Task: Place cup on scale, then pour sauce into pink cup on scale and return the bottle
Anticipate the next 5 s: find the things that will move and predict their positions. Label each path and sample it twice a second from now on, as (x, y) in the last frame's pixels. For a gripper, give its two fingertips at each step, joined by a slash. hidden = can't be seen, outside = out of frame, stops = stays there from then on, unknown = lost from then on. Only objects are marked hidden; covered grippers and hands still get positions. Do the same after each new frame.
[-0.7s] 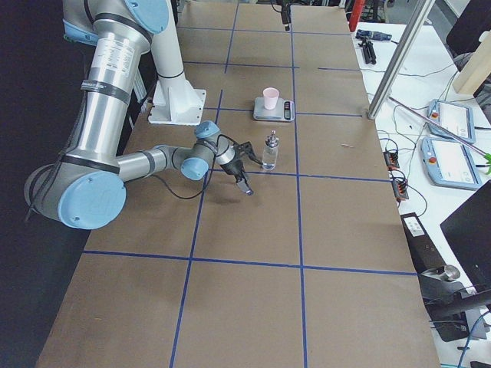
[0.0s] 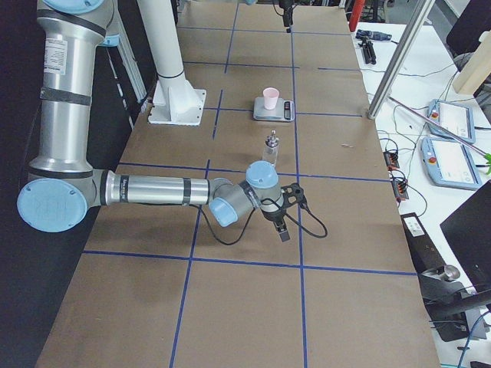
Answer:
robot's left gripper: (292, 29)/(290, 36) (301, 18)/(298, 25) (303, 10)/(300, 16) (292, 4)/(289, 10) (285, 3)/(283, 9) (283, 1)/(281, 7) stops
robot's right gripper: (276, 217)/(285, 237) (291, 238)/(300, 262) (304, 230)/(314, 255) (304, 220)/(314, 245) (295, 218)/(305, 242) (285, 219)/(295, 244) (285, 218)/(294, 242) (283, 221)/(293, 244) (276, 223)/(285, 247) stops

